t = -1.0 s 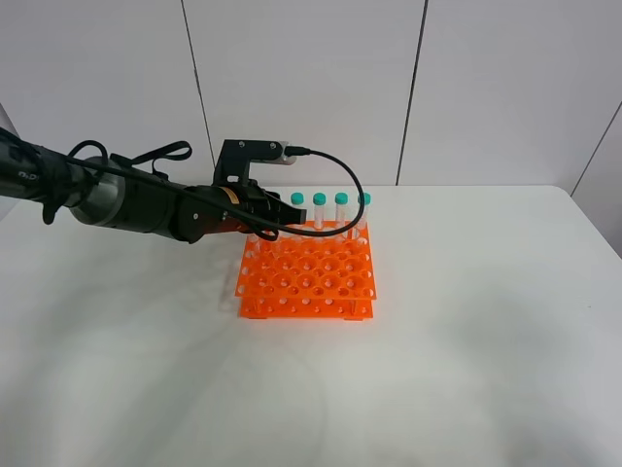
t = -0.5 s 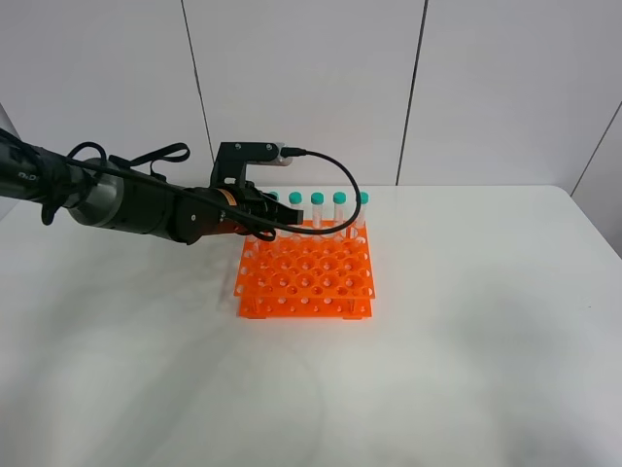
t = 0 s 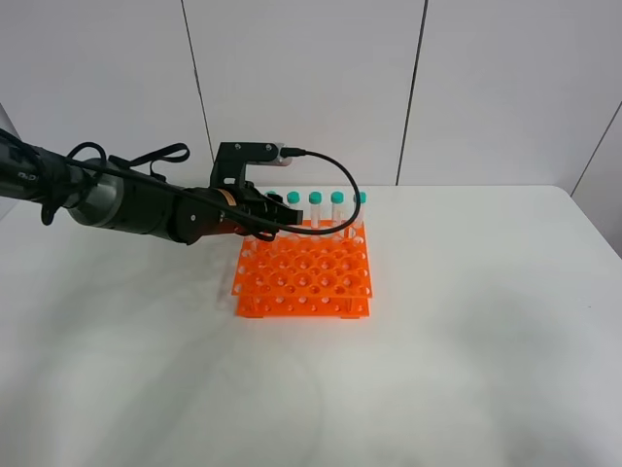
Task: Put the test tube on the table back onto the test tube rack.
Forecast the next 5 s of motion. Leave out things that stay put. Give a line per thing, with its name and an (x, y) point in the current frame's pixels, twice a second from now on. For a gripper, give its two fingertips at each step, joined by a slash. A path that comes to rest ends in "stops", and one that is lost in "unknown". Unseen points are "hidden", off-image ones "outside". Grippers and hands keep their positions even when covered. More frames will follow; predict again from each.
black robot gripper: (260, 205)/(278, 204) (250, 208)/(280, 207) (208, 174)/(245, 174) (167, 141)/(209, 141) (116, 132)/(161, 133) (61, 136)/(107, 137) (0, 137)/(43, 137) outside outside outside outside

